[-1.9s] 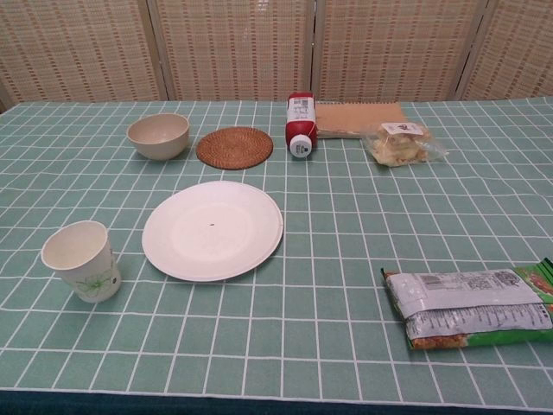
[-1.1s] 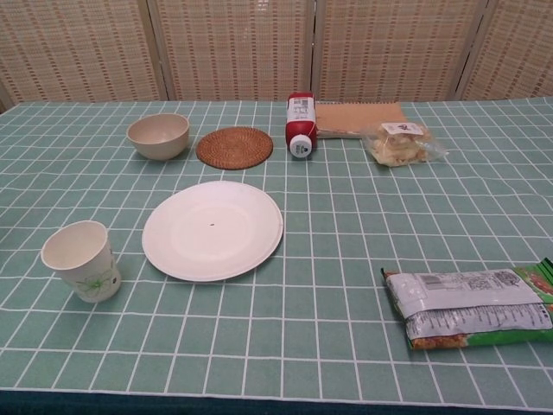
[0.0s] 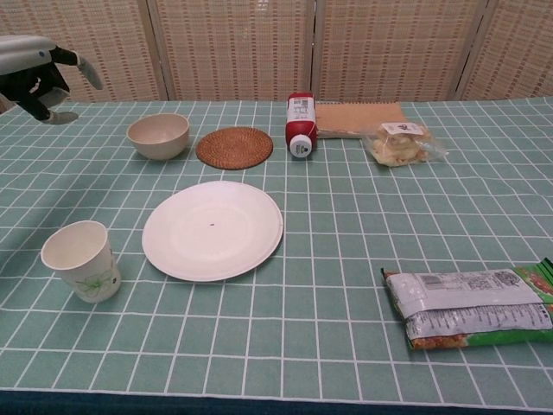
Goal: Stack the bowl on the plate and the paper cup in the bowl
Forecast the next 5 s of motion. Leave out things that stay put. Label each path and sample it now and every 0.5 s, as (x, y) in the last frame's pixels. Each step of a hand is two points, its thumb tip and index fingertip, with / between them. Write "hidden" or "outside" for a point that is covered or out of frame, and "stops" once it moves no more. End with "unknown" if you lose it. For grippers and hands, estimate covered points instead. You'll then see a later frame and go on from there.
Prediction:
beige bowl: (158, 137) (158, 137) (158, 137) (158, 137) (158, 137) (159, 137) (169, 136) (179, 135) (185, 152) (192, 190) (195, 206)
left robot hand: (77, 116)/(100, 87) (113, 128)/(128, 108) (135, 144)/(145, 124) (142, 151)/(152, 133) (149, 154)/(157, 138) (155, 153)/(159, 142) (153, 151)/(156, 143) (156, 151)/(159, 144) (155, 167)/(158, 162) (155, 204)/(158, 200) (156, 213)/(178, 205)

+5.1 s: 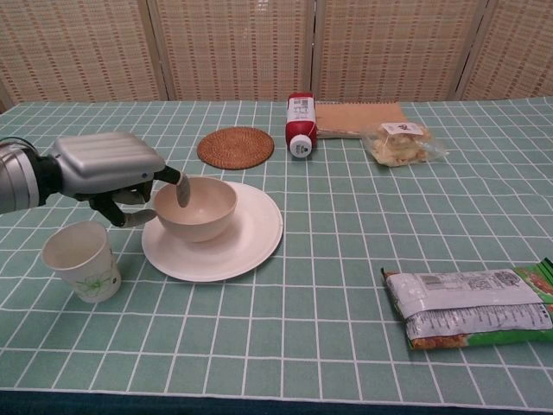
white paper cup with green print: (84, 261) (84, 261) (84, 261) (84, 261) (84, 261) (84, 261) (88, 243) (107, 208) (154, 178) (186, 176) (201, 198)
left robot hand: (156, 214)/(183, 205) (103, 207)/(164, 150) (62, 227)/(137, 143) (40, 266)/(125, 178) (33, 285)/(126, 204) (55, 292)/(134, 211) (74, 260)/(132, 205) (96, 221)/(143, 180) (145, 189)/(185, 158) (178, 188)/(212, 159) (175, 202)/(227, 151)

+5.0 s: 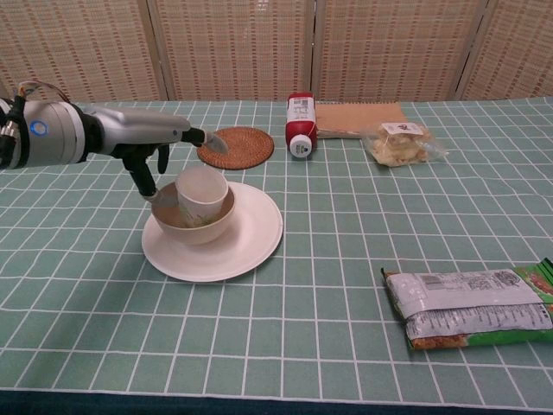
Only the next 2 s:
left robot hand: (175, 202)/(227, 151) (119, 169)/(167, 105) (22, 150)/(60, 79) outside outside

